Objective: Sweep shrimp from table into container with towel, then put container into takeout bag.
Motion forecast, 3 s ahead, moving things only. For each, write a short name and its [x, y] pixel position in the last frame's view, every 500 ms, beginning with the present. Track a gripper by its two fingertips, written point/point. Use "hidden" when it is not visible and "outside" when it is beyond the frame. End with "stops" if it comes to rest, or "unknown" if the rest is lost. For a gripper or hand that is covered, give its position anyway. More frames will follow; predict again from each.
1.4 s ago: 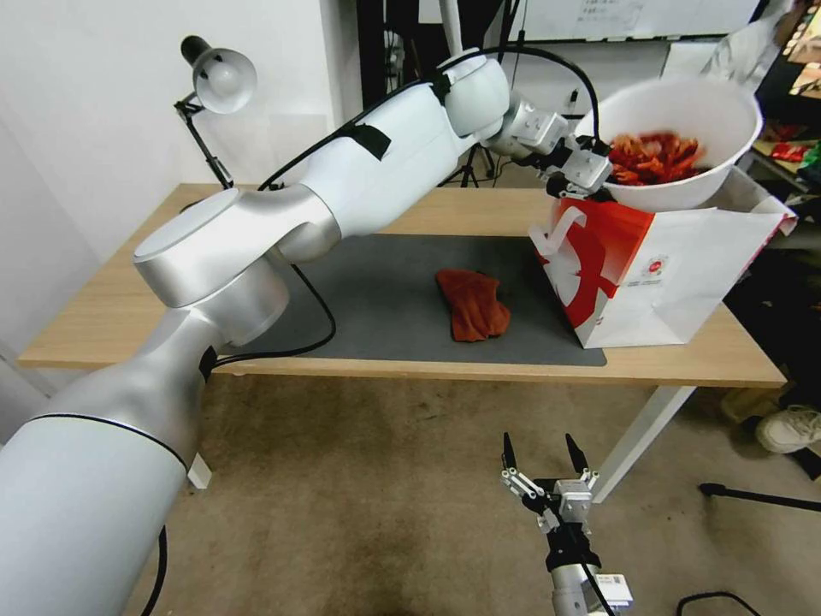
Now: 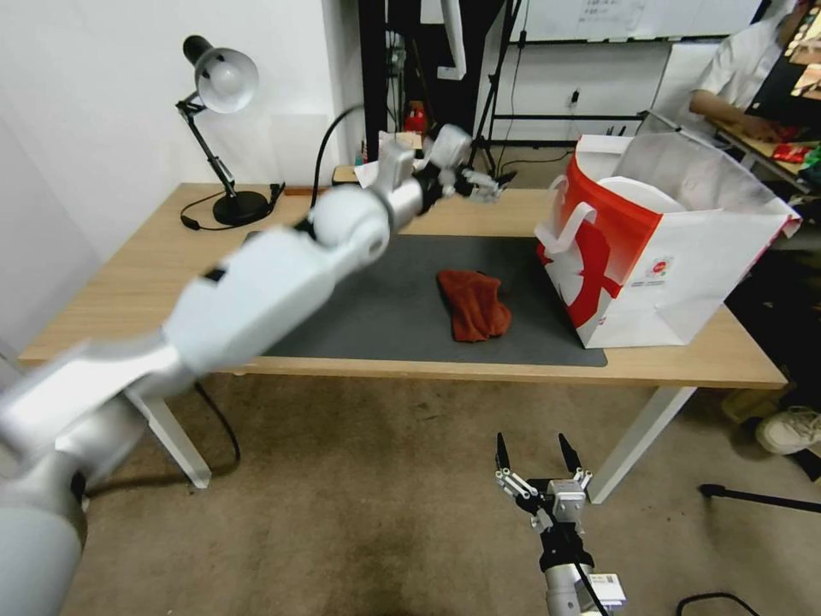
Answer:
robot's left gripper: [465, 143]/[512, 172] [367, 182]/[421, 198] [276, 274]/[333, 286] [212, 383]/[275, 392] [224, 393]/[284, 401] stops
robot's right gripper: [560, 437]/[501, 436] [561, 438]/[501, 436] [566, 430]/[505, 429] [574, 412]/[512, 414] [572, 404]/[512, 410] stops

